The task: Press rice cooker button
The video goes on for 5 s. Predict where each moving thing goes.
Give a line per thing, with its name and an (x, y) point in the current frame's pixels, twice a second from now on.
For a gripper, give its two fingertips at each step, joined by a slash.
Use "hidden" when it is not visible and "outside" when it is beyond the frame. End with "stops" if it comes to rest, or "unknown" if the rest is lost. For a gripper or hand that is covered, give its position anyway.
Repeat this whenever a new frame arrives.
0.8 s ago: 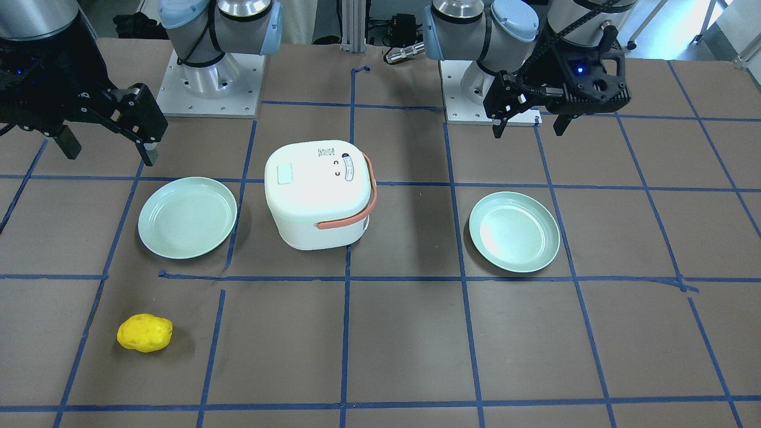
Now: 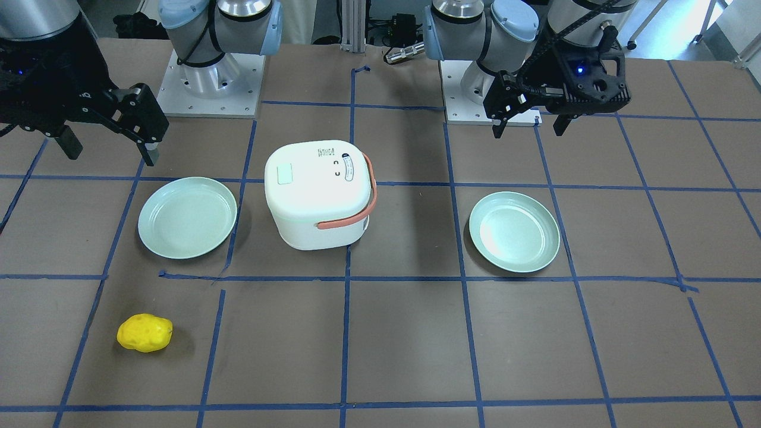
white rice cooker lid: (319, 176) (319, 176) (319, 176) (319, 176) (319, 176) (319, 176) (319, 176) (320, 175) (336, 160) (352, 146) (359, 139)
robot's right gripper: (150, 156)/(76, 147) (153, 156)/(82, 148) (184, 147)/(150, 145) (223, 144)/(222, 144) (252, 146)/(251, 146) (269, 140)/(269, 140) (275, 145)/(275, 145) (274, 150)/(273, 150) (276, 156)/(240, 153) (203, 155)/(139, 149) (159, 159)/(88, 151)

